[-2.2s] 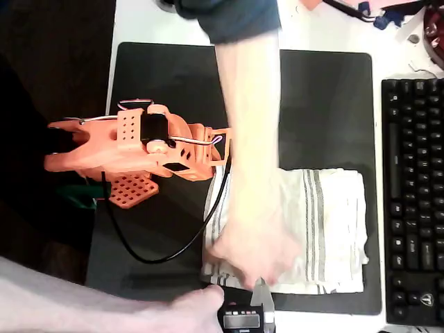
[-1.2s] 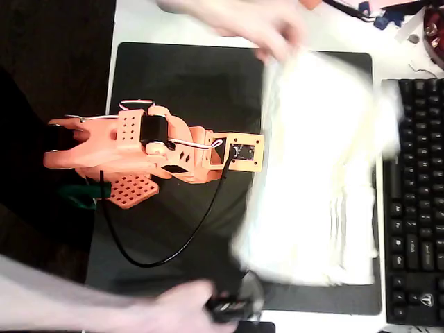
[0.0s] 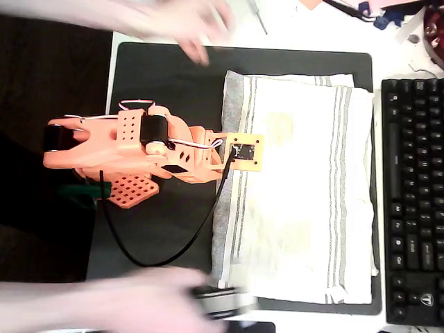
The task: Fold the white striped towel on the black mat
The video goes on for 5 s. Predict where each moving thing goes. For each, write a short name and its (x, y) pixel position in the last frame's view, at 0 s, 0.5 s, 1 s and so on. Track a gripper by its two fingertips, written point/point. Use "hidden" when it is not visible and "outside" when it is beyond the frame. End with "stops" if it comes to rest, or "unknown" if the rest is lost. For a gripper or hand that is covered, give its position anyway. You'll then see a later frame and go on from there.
orange robot gripper: (208, 173)/(214, 173) (208, 173)/(214, 173) (208, 173)/(214, 173) (208, 173)/(214, 173) (208, 173)/(214, 173) (208, 172)/(214, 173) (208, 168)/(214, 170) (218, 145)/(223, 151) (241, 102)/(246, 114) (269, 70)/(273, 90) (281, 65)/(286, 86)

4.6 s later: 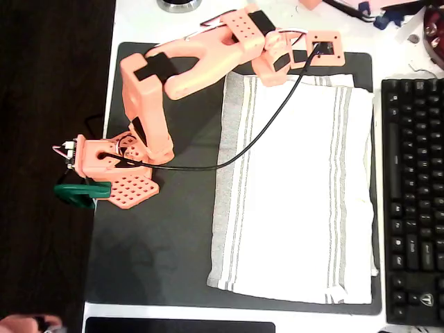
white striped towel: (294, 187) (294, 187) (294, 187) (294, 187) (292, 160) (292, 155) (292, 168) (290, 193) (289, 203) stops
orange robot gripper: (275, 65)/(279, 86) (282, 65)/(287, 86) (284, 72)/(288, 88) (285, 78)/(288, 86) (284, 49)/(286, 55) (279, 57)/(281, 63) (271, 106)/(272, 112) (258, 199)/(256, 203) (242, 220)/(235, 228) (224, 193)/(212, 207) (211, 189)/(193, 202)

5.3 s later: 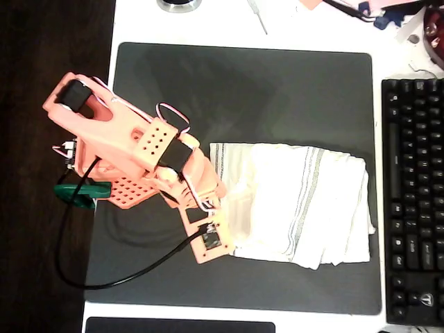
white striped towel: (289, 203) (289, 203) (289, 203) (288, 203) (278, 203) (256, 202) (257, 203) (275, 206) (282, 207) stops
orange robot gripper: (205, 196)/(182, 205) (216, 196)/(192, 207) (215, 197)/(200, 206) (213, 195)/(205, 201) (207, 187)/(203, 190) (193, 171)/(189, 174) (204, 166)/(200, 169) (269, 189)/(265, 192) (305, 206)/(299, 209) (307, 199)/(299, 205) (306, 178)/(298, 185)

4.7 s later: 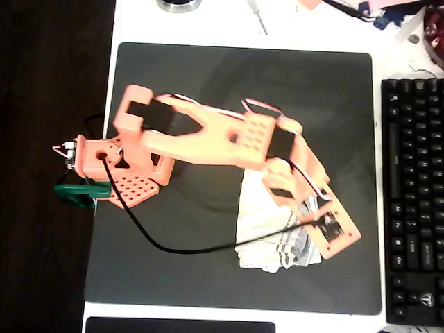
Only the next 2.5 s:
orange robot gripper: (305, 194)/(296, 201) (306, 168)/(300, 174) (311, 166)/(304, 172) (309, 191)/(303, 197) (307, 216)/(300, 221) (305, 234)/(298, 240)

